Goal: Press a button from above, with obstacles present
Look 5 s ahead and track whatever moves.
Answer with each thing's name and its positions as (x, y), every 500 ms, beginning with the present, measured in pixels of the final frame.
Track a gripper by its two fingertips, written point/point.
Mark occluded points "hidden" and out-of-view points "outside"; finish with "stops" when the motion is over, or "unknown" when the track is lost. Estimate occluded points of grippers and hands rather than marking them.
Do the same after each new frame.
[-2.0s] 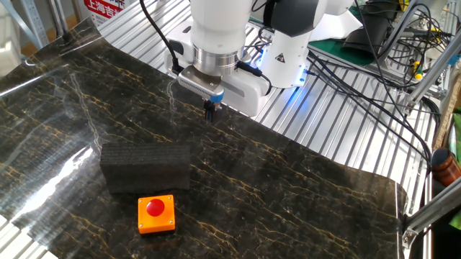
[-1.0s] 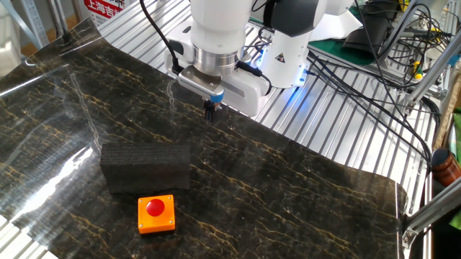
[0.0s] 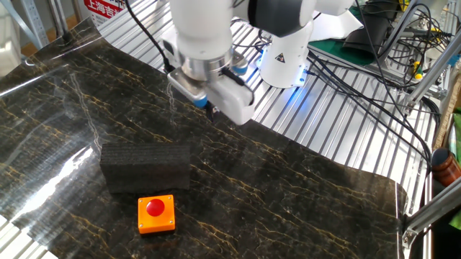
gripper: (213, 119)/(213, 119) (208, 125)/(208, 125) (197, 137)/(197, 137) (189, 143)/(189, 143) (189, 143)/(189, 143) (188, 142)/(188, 142) (184, 146)/(184, 146) (177, 155)/(177, 155) (174, 170)/(174, 170) (170, 180)/(170, 180) (167, 187)/(167, 187)

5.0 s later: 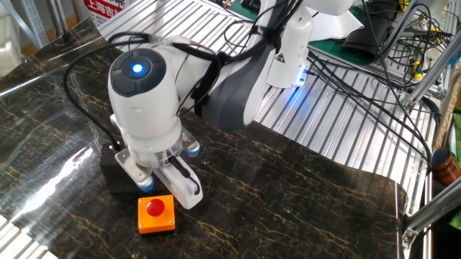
gripper: (167, 188)/(167, 188) (161, 193)/(161, 193) (158, 199)/(158, 199) (156, 201)/(156, 201) (156, 201)/(156, 201) (157, 200)/(157, 200) (157, 201)/(157, 201) (151, 206)/(151, 206) (153, 207)/(153, 207) (154, 208)/(154, 208) (153, 211)/(153, 211)

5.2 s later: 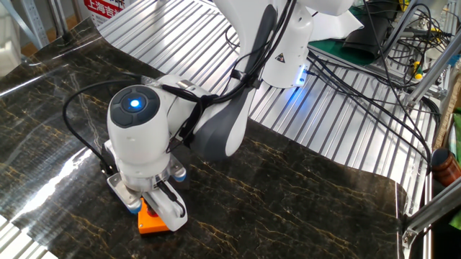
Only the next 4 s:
gripper: (153, 211)/(153, 211) (153, 211)/(153, 211) (155, 205)/(155, 205) (157, 203)/(157, 203) (163, 192)/(163, 193) (163, 193)/(163, 193) (162, 193)/(162, 193) (164, 190)/(164, 190) (174, 170)/(174, 170)

